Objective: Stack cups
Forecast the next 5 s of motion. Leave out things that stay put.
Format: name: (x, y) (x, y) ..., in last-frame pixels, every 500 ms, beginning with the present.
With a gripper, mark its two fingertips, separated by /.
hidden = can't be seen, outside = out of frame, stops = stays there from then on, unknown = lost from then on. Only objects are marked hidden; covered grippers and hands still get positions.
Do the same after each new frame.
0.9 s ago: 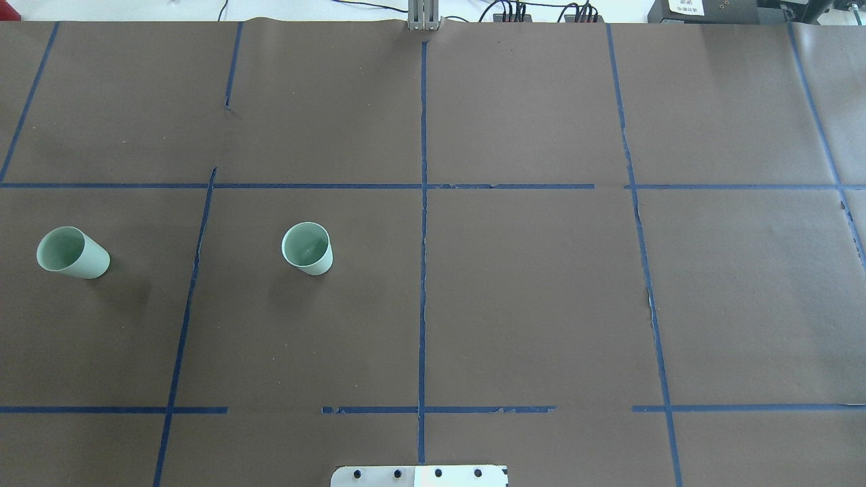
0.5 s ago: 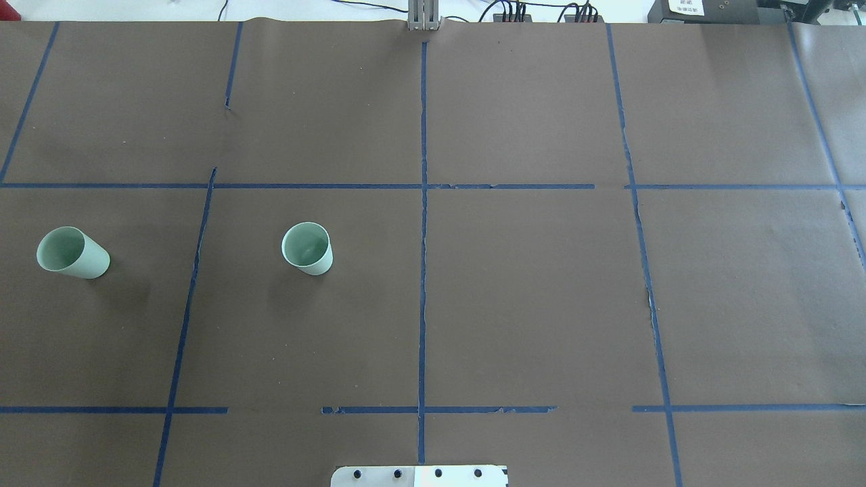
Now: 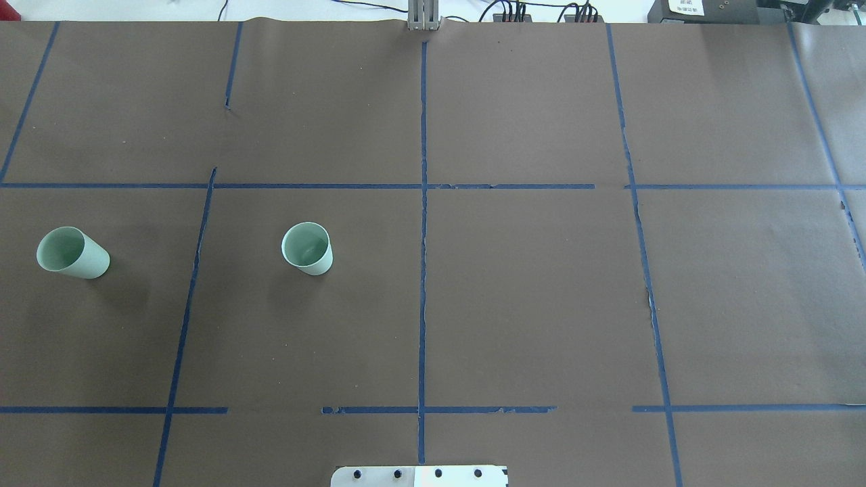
pale green cup: (73, 253) (73, 253) (73, 253) (73, 253) (73, 253) (74, 254) (94, 244) (142, 217) (191, 191) (260, 220) (288, 231)
black robot gripper: outside outside outside (43, 239)/(0, 241) (61, 253)/(8, 253) (59, 256)/(29, 255) (76, 247)/(61, 246) (122, 223)/(109, 222) (168, 199)/(157, 198) (240, 227)/(230, 226) (270, 238)/(260, 236)

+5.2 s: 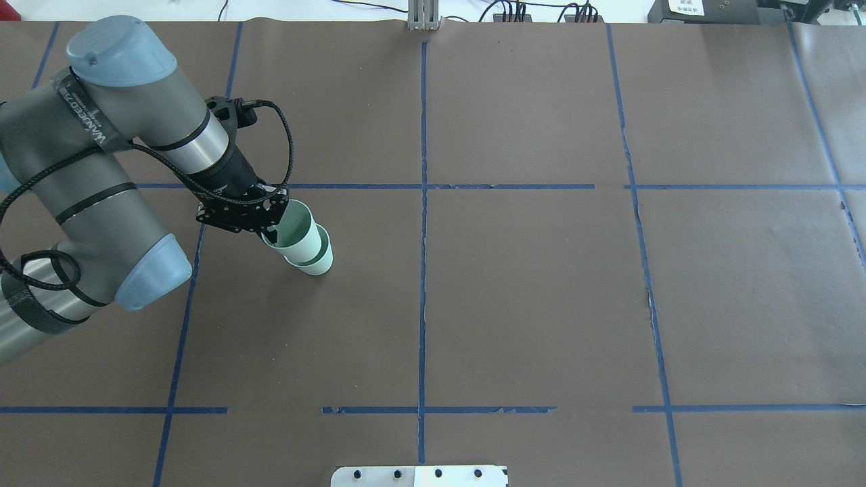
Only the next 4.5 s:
pale green cup: (291, 231) (300, 239) (304, 245) stops
black robot gripper: (273, 239)/(264, 237) (281, 241)/(270, 240) (284, 238)/(264, 241) (237, 205)/(202, 210) (91, 130)/(48, 128) outside outside outside outside outside

